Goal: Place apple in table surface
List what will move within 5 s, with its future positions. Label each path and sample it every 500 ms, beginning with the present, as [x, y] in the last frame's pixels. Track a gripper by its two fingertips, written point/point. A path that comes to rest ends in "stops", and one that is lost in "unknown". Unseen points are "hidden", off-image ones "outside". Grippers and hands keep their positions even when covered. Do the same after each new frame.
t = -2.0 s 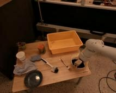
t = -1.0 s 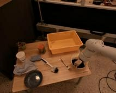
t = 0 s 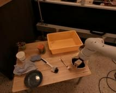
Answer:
robot's right gripper: [73, 58]/[84, 65] [66, 51]/[79, 55] [59, 48]/[73, 51] [55, 47]/[69, 48] [41, 45]/[55, 43] [40, 45]/[54, 42] [40, 44]/[53, 41] [34, 40]/[47, 37] [34, 42]/[46, 39] [32, 44]/[43, 41] [32, 46]/[43, 43]

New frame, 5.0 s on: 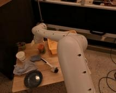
robot's right gripper: [32, 46]/[43, 43] [31, 47]/[42, 44] [33, 48]/[42, 45] [35, 48]/[43, 46] [35, 47]/[43, 45] [36, 45]/[42, 43] [35, 45]/[42, 43] [33, 45]/[43, 42] [33, 47]/[43, 43] [33, 47]/[43, 44] [34, 48]/[43, 45]

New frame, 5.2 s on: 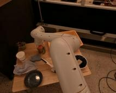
red apple: [40, 47] [40, 47] [40, 47] [40, 43] [43, 45] [48, 50] [51, 55] [52, 58] [53, 60] stops
robot's right gripper: [36, 48]/[43, 46] [36, 48]/[43, 46] [36, 47]/[43, 45] [36, 44]/[43, 42] [39, 43]/[46, 40] [43, 50]/[50, 48] [46, 55]/[54, 54] [48, 58]/[55, 57] [49, 59]/[56, 59] [48, 60]/[57, 59] [47, 60]/[58, 59]

